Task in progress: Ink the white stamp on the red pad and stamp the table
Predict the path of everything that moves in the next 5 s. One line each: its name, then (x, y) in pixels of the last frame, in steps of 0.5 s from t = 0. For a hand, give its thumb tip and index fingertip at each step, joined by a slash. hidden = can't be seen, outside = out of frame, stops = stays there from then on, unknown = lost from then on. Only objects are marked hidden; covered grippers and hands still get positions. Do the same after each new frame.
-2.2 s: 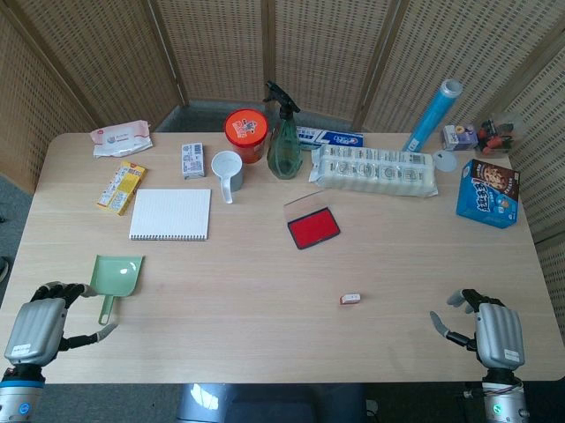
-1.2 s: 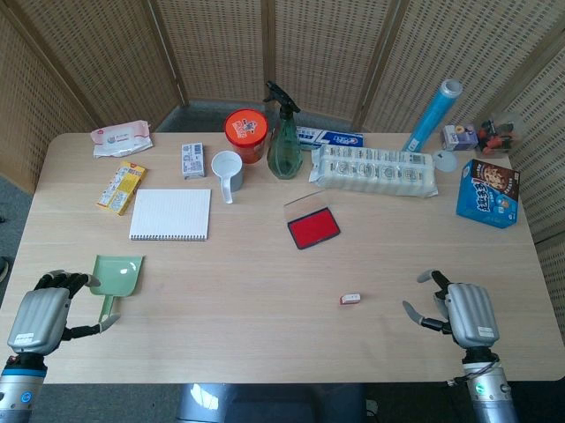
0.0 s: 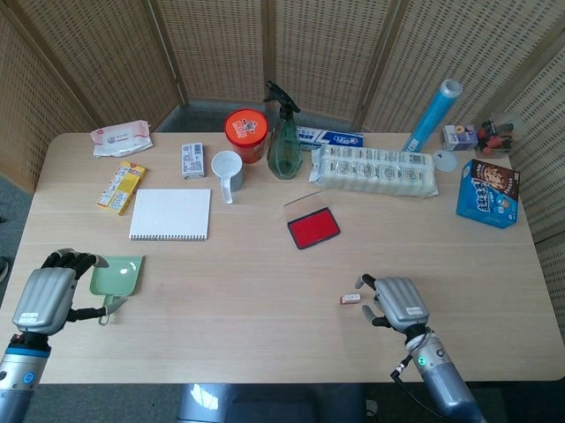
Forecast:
small white stamp: (350, 299) (350, 299) (350, 299) (350, 300) (350, 300) (348, 298) (337, 278) (326, 252) (317, 231) (312, 227) (313, 227)
left hand: (127, 298)/(109, 266) (128, 300)/(109, 270) (126, 302)/(107, 272) (122, 303)/(103, 273) (118, 303)/(101, 273) (118, 303)/(101, 273) (120, 303)/(102, 273) (119, 304)/(100, 275) (113, 308)/(93, 279) (109, 311)/(90, 283) (107, 311)/(89, 284)
right hand: (363, 306)/(357, 287) (356, 303)/(350, 287) (356, 304)/(352, 290) (355, 305)/(352, 295) (354, 304)/(351, 295) (351, 301)/(349, 293) (340, 282)/(339, 273) (329, 256)/(327, 247) (319, 234)/(317, 226) (314, 230)/(312, 222) (315, 231)/(313, 222)

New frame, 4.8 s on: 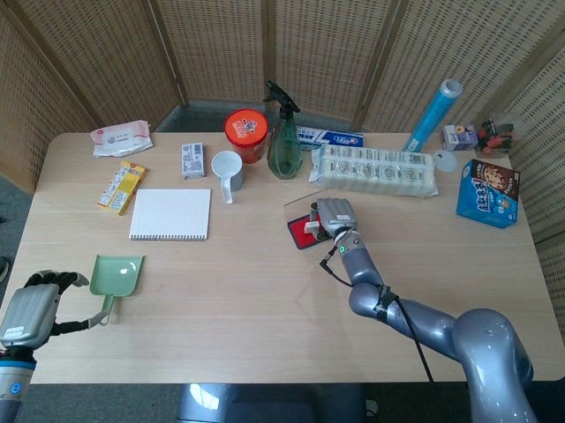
small white stamp: (313, 227) (313, 227) (335, 246) (363, 271) (377, 284) (378, 285) (380, 287) stops
left hand: (108, 311)/(89, 284) (107, 311)/(88, 285) (111, 311)/(93, 283) (116, 312)/(98, 283) (117, 314)/(100, 284) (118, 314)/(100, 285) (118, 315)/(101, 284) (118, 314)/(101, 284) (118, 314)/(101, 283) (118, 313)/(100, 283) (114, 315)/(96, 284)
right hand: (314, 231)/(313, 222) (315, 232)/(313, 223) (338, 249)/(337, 241) (365, 274)/(365, 266) (379, 288)/(378, 279) (382, 290)/(381, 281) (384, 291)/(383, 282) (385, 292)/(384, 283) (385, 293)/(384, 282) (384, 294)/(384, 279) (375, 282)/(379, 269)

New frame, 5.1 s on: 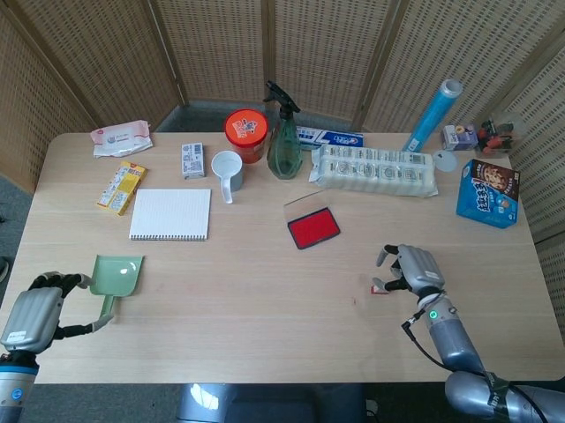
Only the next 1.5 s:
left hand: (113, 315)/(94, 284) (105, 328)/(84, 300) (96, 335)/(75, 309) (96, 337)/(74, 310)
right hand: (373, 278)/(378, 266) (386, 269)/(394, 263) (401, 281)/(409, 274) (410, 287)/(418, 280)

